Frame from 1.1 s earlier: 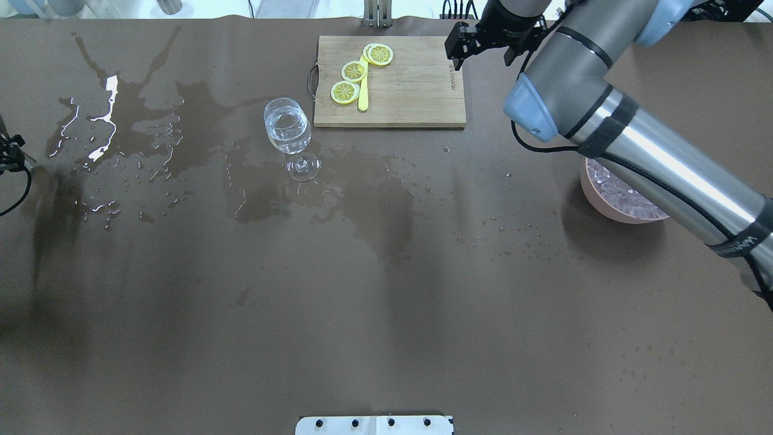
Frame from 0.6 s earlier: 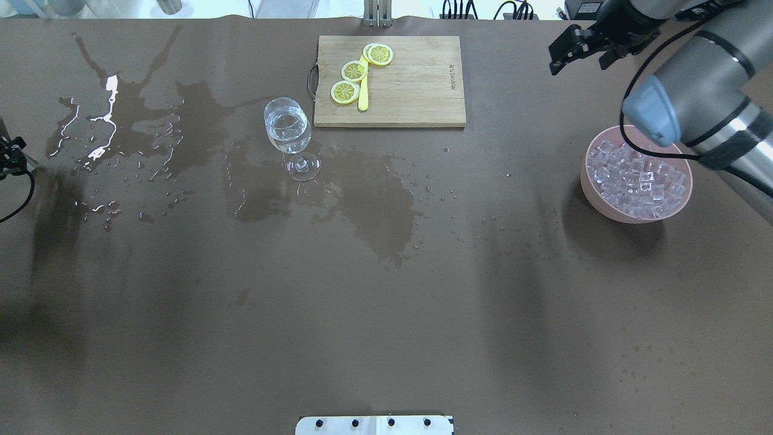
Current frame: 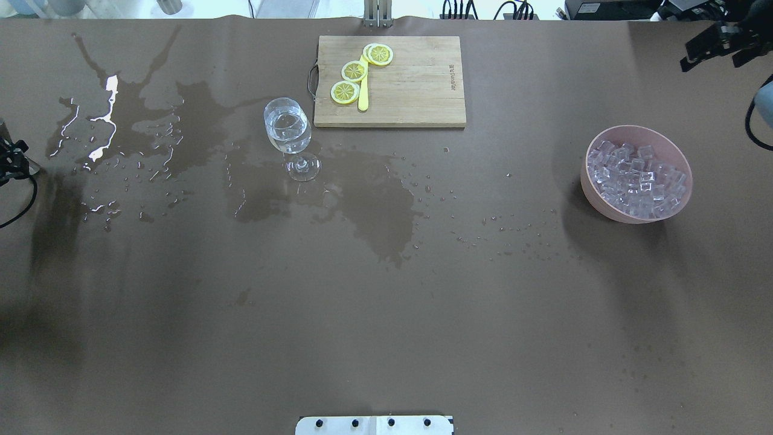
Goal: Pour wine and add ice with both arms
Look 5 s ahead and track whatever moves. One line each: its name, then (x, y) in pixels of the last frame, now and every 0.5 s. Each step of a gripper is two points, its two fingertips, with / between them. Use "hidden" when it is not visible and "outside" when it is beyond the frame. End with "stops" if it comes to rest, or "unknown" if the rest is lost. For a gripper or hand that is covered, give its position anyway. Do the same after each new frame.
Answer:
robot's left gripper: (13, 143)/(23, 143) (14, 145)/(24, 145) (13, 146)/(27, 146) (12, 146)/(29, 146) outside/(26, 153) outside/(14, 167) outside outside outside outside outside
robot's right gripper: (674, 71)/(722, 66) (746, 74)/outside outside outside outside outside outside stops

